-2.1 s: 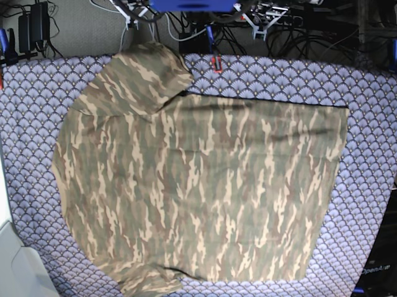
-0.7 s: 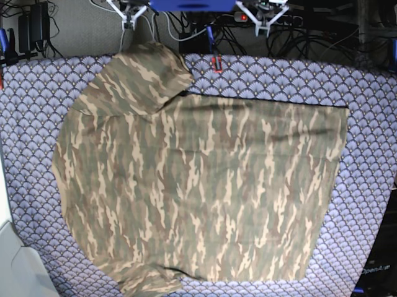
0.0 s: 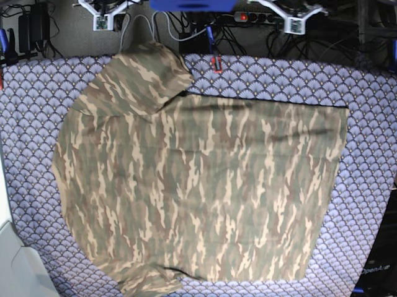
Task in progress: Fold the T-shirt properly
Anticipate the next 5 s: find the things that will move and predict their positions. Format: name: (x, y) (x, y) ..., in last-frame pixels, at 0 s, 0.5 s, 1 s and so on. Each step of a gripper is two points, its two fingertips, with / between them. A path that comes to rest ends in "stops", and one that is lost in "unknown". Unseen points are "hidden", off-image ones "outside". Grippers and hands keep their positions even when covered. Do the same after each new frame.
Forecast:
robot's left gripper: (278, 33)/(278, 33) (301, 68)/(301, 68) (310, 73)/(309, 73) (310, 77)/(310, 77) (311, 80)/(311, 80) (311, 83)/(311, 83) (328, 86)/(328, 86) (328, 86)/(328, 86) (328, 86)/(328, 86) (330, 98)/(330, 98) (345, 114)/(345, 114)
robot's right gripper: (121, 29)/(119, 29) (113, 69)/(111, 70) (107, 85)/(106, 85) (115, 78)/(106, 78) (96, 86)/(85, 84) (120, 78)/(106, 80) (116, 81)/(102, 81) (110, 76)/(98, 74) (129, 77)/(116, 75) (122, 77)/(121, 77) (122, 77)/(121, 76)

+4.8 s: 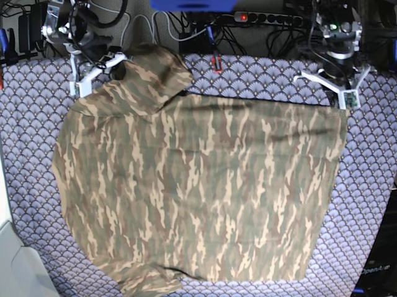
camouflage T-shirt: (192, 178) (192, 178) (192, 178) (192, 178) (192, 178) (192, 178) (192, 178) (192, 178) (192, 178) (193, 176) (201, 162)
robot's left gripper: (331, 106)/(331, 106) (348, 118)/(348, 118) (358, 116)/(358, 116) (365, 113)/(358, 115) (368, 117)/(354, 122) (363, 116)/(348, 123) (349, 122)/(334, 128) (348, 119)/(333, 126) (328, 125)/(325, 126) (325, 118)/(325, 118) (349, 101)/(349, 101)
robot's right gripper: (122, 77)/(121, 76) (120, 76)/(119, 76) (121, 75)/(120, 75) (121, 75)/(120, 75) (121, 75)/(120, 74) (121, 75)/(120, 75) (121, 75)/(120, 75) (121, 76)/(120, 76) (122, 74)/(121, 74) (116, 79)/(115, 79) (111, 69)/(110, 69)

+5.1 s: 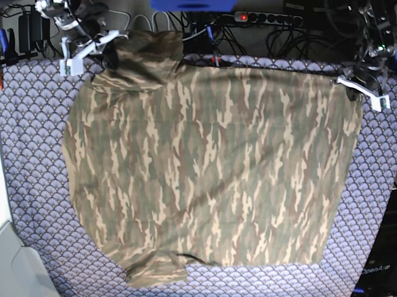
camouflage T-shirt: (203, 158) (200, 169) (198, 180) (197, 192) (196, 200) stops
robot's left gripper: (349, 99)/(349, 99) (348, 126)/(347, 126) (343, 155)/(342, 155) (333, 181)/(333, 181) (334, 210)/(333, 210) (331, 200)/(330, 201) (333, 200)/(332, 200) (346, 201)/(330, 204) (373, 164)/(358, 169) (376, 157)/(361, 162) (375, 153)/(360, 159)
robot's right gripper: (115, 68)/(114, 68) (112, 101)/(111, 101) (93, 148)/(92, 148) (95, 179)/(94, 178) (106, 199)/(105, 199) (111, 210)/(110, 210) (111, 209)/(110, 209) (112, 206)/(106, 206) (63, 161)/(58, 160) (74, 154)/(68, 154) (78, 151)/(72, 152)

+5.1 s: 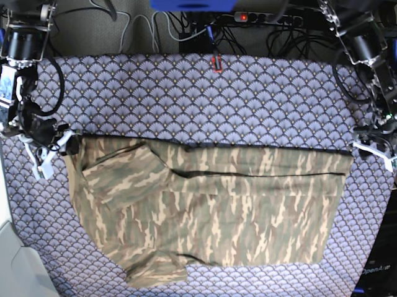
robot's left gripper: (375, 153)/(360, 158) (373, 153)/(358, 158) (372, 148)/(357, 154) (369, 152)/(366, 153) (367, 151)/(366, 151) (365, 154)/(355, 159) (351, 168)/(340, 173) (349, 168)/(338, 173) (357, 164)/(347, 170) (355, 157)/(345, 164) (345, 163)/(344, 164)
robot's right gripper: (78, 151)/(72, 152) (83, 147)/(77, 148) (80, 141)/(75, 142) (76, 144)/(75, 144) (68, 145)/(67, 145) (73, 145)/(72, 145) stops

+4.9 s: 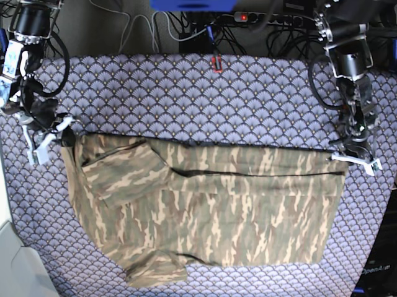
camouflage T-shirt: (197, 203) (197, 201) (203, 192) stops
robot's left gripper: (346, 162)/(345, 163) (339, 156)/(339, 157) (361, 142)/(361, 142) (374, 134)/(374, 134) (369, 135)/(366, 136) (370, 142)/(358, 149) (355, 143)/(343, 149) (352, 143)/(340, 149) (346, 147)/(345, 148) stops
robot's right gripper: (74, 144)/(73, 144) (76, 137)/(75, 137) (79, 117)/(78, 118) (63, 105)/(61, 106) (62, 101)/(60, 102) (66, 103)/(55, 106) (66, 103)/(55, 106) (65, 107)/(55, 111) (65, 110)/(54, 114) (66, 117)/(56, 120) (81, 114)/(67, 119)

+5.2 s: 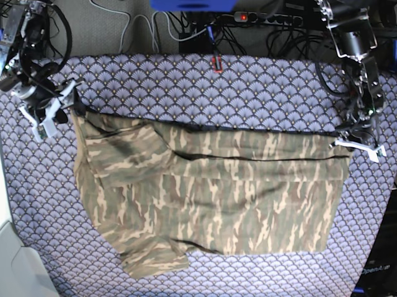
camouflage T-shirt: (203, 189) (203, 189) (203, 189) (200, 184) (202, 170) (204, 155) (205, 144) stops
robot's left gripper: (346, 147)/(345, 148) (346, 148)/(345, 148) (346, 148)/(345, 148) (348, 146)/(347, 146) (355, 132)/(354, 133) (362, 110)/(361, 110) (361, 100)/(360, 100) (366, 104)/(355, 108) (388, 106)/(379, 112) (384, 184)/(373, 189) (353, 190)/(341, 193)
robot's right gripper: (84, 113)/(69, 120) (84, 115)/(70, 120) (85, 112)/(71, 116) (71, 120)/(69, 121) (72, 99)/(70, 99) (66, 79)/(64, 80) (68, 71)/(67, 72) (62, 71)/(46, 76) (23, 117)/(7, 120) (54, 168)/(40, 171) (86, 184)/(72, 187)

